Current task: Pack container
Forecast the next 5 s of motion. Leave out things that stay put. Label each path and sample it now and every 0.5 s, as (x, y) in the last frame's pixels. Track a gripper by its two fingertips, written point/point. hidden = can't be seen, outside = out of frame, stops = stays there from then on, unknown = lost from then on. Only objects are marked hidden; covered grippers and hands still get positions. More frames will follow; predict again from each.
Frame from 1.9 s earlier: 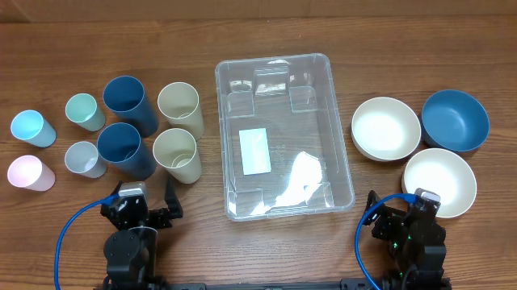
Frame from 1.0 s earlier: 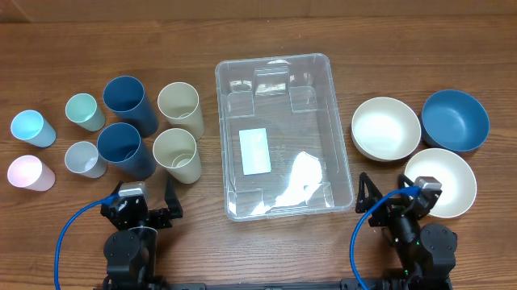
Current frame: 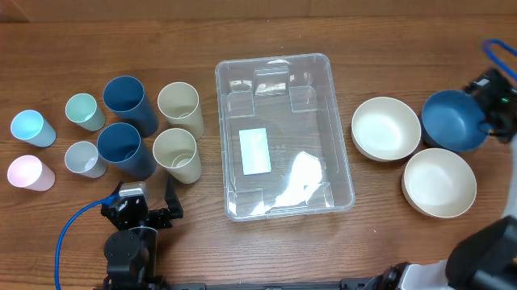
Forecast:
blue bowl: (455, 121) (455, 121) (379, 106) (303, 91) (268, 101) (265, 111) (264, 115) (264, 115) (264, 115) hidden (261, 116)
cream bowl: (439, 183) (439, 183) (439, 183) (439, 183) (439, 183) (439, 183) (439, 183) (444, 183) (439, 137) (267, 111) (261, 114)
right gripper: (470, 90)/(483, 125) (469, 115)/(487, 147) (399, 106)/(412, 126) (328, 98)/(337, 106) (329, 99)/(340, 108) (422, 102)/(440, 126) (456, 144)/(469, 171) (454, 200)/(456, 219) (444, 165)/(445, 176) (293, 115)/(299, 121) (287, 105)/(294, 111)

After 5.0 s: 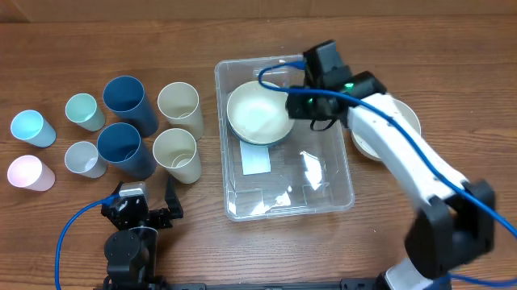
cream bowl: (385, 129) (385, 129) (387, 128) (372, 118) (284, 93) (261, 111) stops
left gripper: (120, 182)/(170, 177) (120, 182)/(170, 177) (120, 182)/(170, 177) (120, 182)/(170, 177) (120, 182)/(170, 177) (120, 182)/(170, 177) (122, 183)/(171, 177) (129, 187)/(178, 177) (6, 165)/(63, 131) (8, 93)/(36, 83) (7, 127)/(30, 116)
right gripper: (287, 105)/(294, 111) (437, 95)/(459, 122) (412, 133)/(427, 156) (392, 133)/(398, 142) (315, 98)/(321, 106) (313, 98)/(323, 108) (444, 74)/(467, 103) (472, 81)/(494, 114) stops

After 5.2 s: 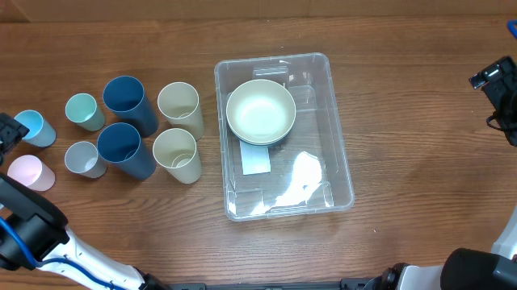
small light blue cup: (35, 129) (35, 129) hidden hidden (309, 140) (310, 142) (311, 144) stops
small mint green cup: (85, 112) (85, 112) (85, 112) (85, 112) (85, 112) (85, 112) (85, 112) (85, 112) (85, 110) (118, 74) (203, 57)
left gripper: (6, 141)/(27, 130) (16, 139)/(35, 128) outside outside (302, 129)/(309, 135) (216, 115)/(228, 116) (109, 97)/(126, 92) (30, 91)/(52, 80) (62, 120)/(80, 107) (97, 83)/(104, 79) (180, 69)/(188, 66)

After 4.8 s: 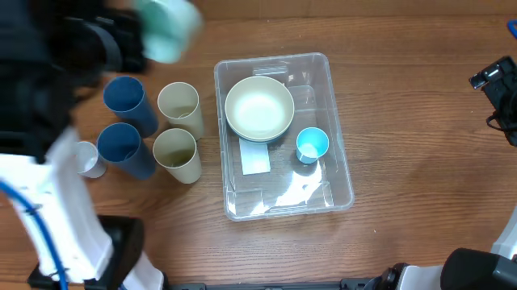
small mint green cup: (166, 28) (259, 101) (315, 144) stops
small pink cup: hidden hidden (31, 173) (31, 173) (31, 173) (34, 172) (16, 118) (236, 114) (316, 136) stops
left gripper: (137, 48)/(145, 43) (245, 100)/(251, 101) (241, 138)/(250, 139) (69, 156)/(87, 147) (6, 172)/(30, 160) (21, 174)/(32, 169) (5, 133)/(8, 130) (222, 124)/(228, 121) (309, 129)/(315, 133) (206, 93)/(226, 90) (24, 177)/(47, 151)

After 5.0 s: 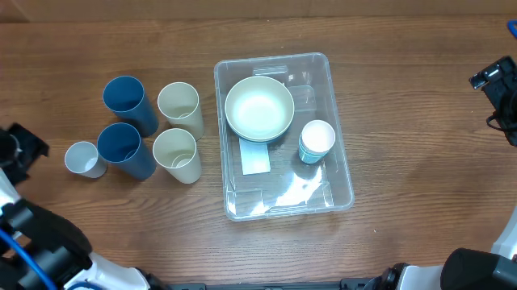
small grey cup: (85, 160) (86, 160) (37, 101) (243, 93) (317, 132) stops
tall dark blue cup: (130, 106) (130, 106) (130, 106) (130, 106) (130, 106) (130, 106) (130, 106) (124, 101) (159, 86) (258, 125) (307, 160)
left gripper: (24, 177)/(47, 151) (71, 169)/(79, 158) (34, 121)/(42, 116) (229, 107)/(237, 105) (305, 129)/(313, 130) (218, 101)/(239, 101) (92, 98)/(111, 88) (100, 97)/(111, 88) (133, 101)/(141, 94) (238, 136)/(246, 133) (297, 156)/(305, 157)

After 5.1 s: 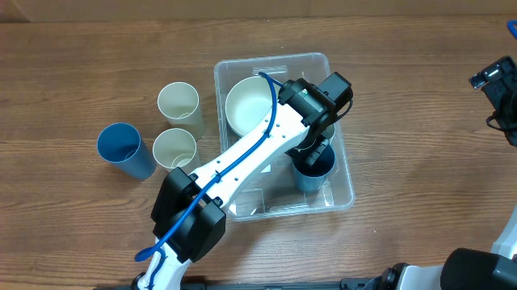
tall dark blue cup: (126, 151) (126, 151) (126, 151) (120, 143) (124, 115) (270, 131) (313, 153) (315, 160) stops
left gripper: (305, 159)/(313, 160) (291, 162)/(309, 160) (102, 136)/(124, 124) (98, 150)/(110, 139) (100, 126)/(109, 118) (245, 142)/(255, 137) (299, 154)/(310, 152) (223, 131)/(240, 126) (122, 93)/(142, 88) (148, 101)/(163, 98) (159, 105)/(167, 100)

